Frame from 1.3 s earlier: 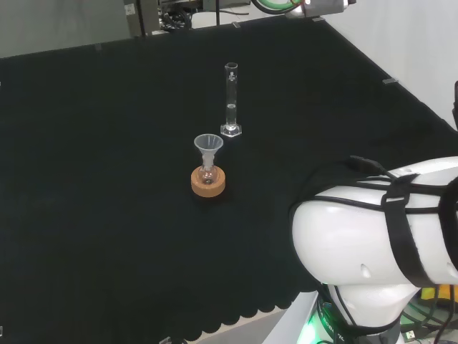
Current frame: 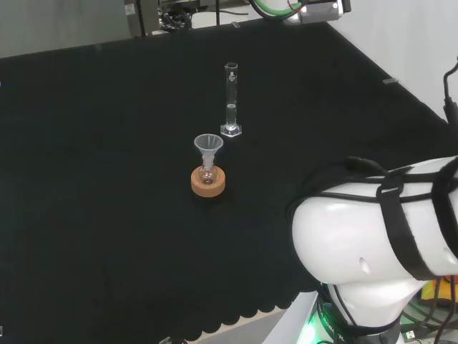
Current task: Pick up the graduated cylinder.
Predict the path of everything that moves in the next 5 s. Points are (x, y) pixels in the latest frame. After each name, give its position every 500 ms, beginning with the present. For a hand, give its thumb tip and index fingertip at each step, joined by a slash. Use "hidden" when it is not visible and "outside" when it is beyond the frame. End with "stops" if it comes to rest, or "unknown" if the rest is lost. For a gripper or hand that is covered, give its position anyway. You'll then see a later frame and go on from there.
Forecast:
robot hand: outside outside outside (255, 23)/(266, 3) (255, 49)/(263, 26) (256, 64)/(260, 41) (252, 75)/(256, 52) (248, 84)/(249, 61) (245, 90)/(243, 67) (242, 96)/(238, 71) (235, 100)/(231, 75)

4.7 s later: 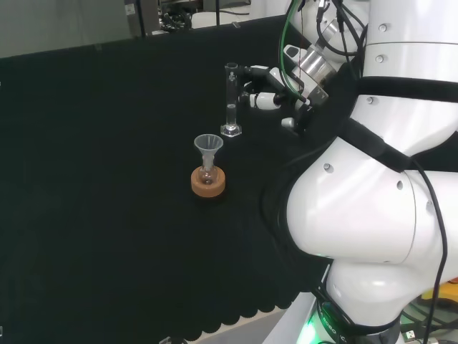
glass graduated cylinder: (231, 100) (231, 100) (231, 100) (231, 100) (231, 100) (231, 100) (231, 100) (232, 101) (234, 99) (237, 93) (244, 89)
robot hand: (240, 98)/(235, 72) (233, 101)/(228, 77) (227, 102)/(223, 80) (225, 102)/(221, 80) (224, 102)/(220, 80) (223, 102)/(219, 81) (222, 102)/(219, 82) (224, 102)/(220, 85) (226, 99)/(223, 88) (228, 93)/(226, 83) (235, 89)/(232, 79)

